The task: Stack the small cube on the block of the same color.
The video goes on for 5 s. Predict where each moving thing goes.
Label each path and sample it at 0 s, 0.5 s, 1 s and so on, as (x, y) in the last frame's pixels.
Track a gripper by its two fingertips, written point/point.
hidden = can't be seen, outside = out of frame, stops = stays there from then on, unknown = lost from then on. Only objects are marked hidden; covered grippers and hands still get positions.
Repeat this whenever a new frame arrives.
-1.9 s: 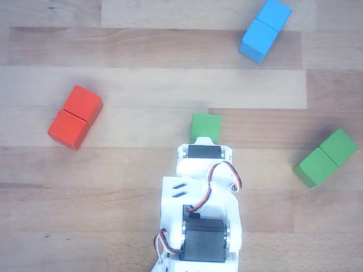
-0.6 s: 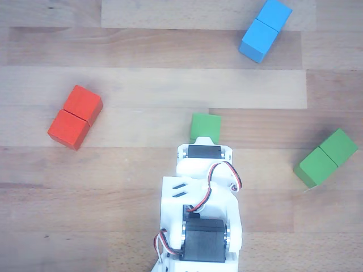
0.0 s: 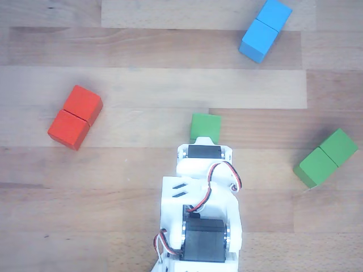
white robot gripper: (204, 138)/(204, 146) (204, 138)/(204, 146) (204, 138)/(204, 146) (205, 133)/(205, 141) (208, 117)/(208, 126) (211, 93)/(210, 106) (210, 101)/(209, 126) (209, 103)/(208, 141) (209, 108)/(207, 153) (209, 112)/(206, 158) (208, 118)/(206, 156)

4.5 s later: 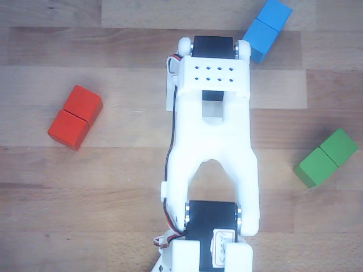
small green cube: hidden hidden (207, 140) hidden hidden hidden (345, 145) stops
white robot gripper: (209, 112)/(206, 158) (208, 118)/(206, 156) (208, 124)/(206, 155) (238, 128)/(232, 154) (287, 130)/(275, 154) (336, 133)/(318, 154) (356, 135)/(335, 155) (357, 134)/(336, 154) (362, 127)/(333, 158) (344, 104)/(319, 142) (293, 101)/(277, 130)

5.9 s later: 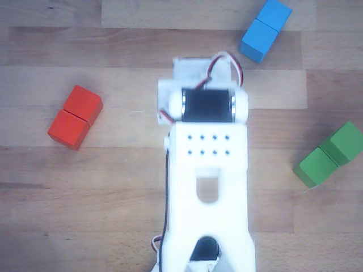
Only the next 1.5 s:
white robot gripper: (201, 95)/(201, 109) (199, 119)/(199, 129) (200, 134)/(200, 142) (205, 137)/(205, 145)

